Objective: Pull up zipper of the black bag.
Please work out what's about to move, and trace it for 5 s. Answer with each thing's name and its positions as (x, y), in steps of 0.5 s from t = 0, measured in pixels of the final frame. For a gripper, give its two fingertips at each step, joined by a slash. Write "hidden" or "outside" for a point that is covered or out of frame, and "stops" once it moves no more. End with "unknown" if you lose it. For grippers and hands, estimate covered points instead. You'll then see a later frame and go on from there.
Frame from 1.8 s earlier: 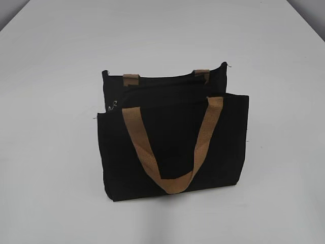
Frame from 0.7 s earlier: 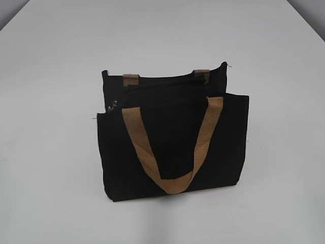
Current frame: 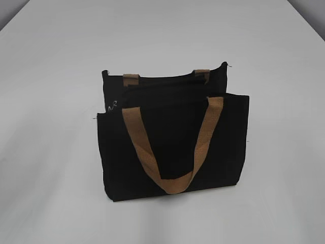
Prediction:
black tote bag with brown handles: (173, 134) (173, 134) (174, 133) (176, 132) (176, 130) (175, 132) (174, 134) (173, 134) (170, 133) (171, 133) (179, 130)
robot's left gripper: outside (70, 120)/(84, 123) (98, 151)/(110, 160) (117, 131)/(127, 138) (118, 120)/(118, 120) (87, 121)/(88, 122) (72, 96)/(73, 97) (74, 63)/(75, 64) (78, 50)/(79, 50) (76, 54)/(77, 54) (70, 58)/(71, 59)
robot's right gripper: outside (303, 104)/outside (236, 79)/(263, 63) (232, 76)/(258, 60) (219, 74)/(244, 57) (156, 97)/(171, 73) (112, 94)/(125, 77) (112, 102)/(123, 86) (112, 99)/(123, 84) (120, 94)/(121, 92) (145, 85)/(146, 84)

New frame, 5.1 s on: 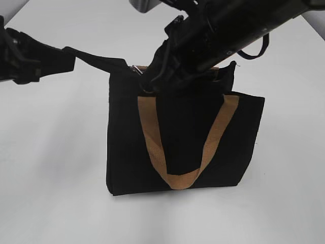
black tote bag with brown handles: (180, 129) (182, 131) (182, 133) (187, 123) (186, 128) stops
robot's left gripper: (70, 59)/(71, 60) (65, 57)/(67, 58) (57, 54)/(58, 54) (50, 52)/(51, 52) (46, 50)/(51, 51) outside outside stops
robot's right gripper: (150, 83)/(150, 83) (161, 84)/(161, 84) (197, 82)/(197, 82) (245, 73)/(245, 73) (262, 63)/(277, 62) outside outside outside stops

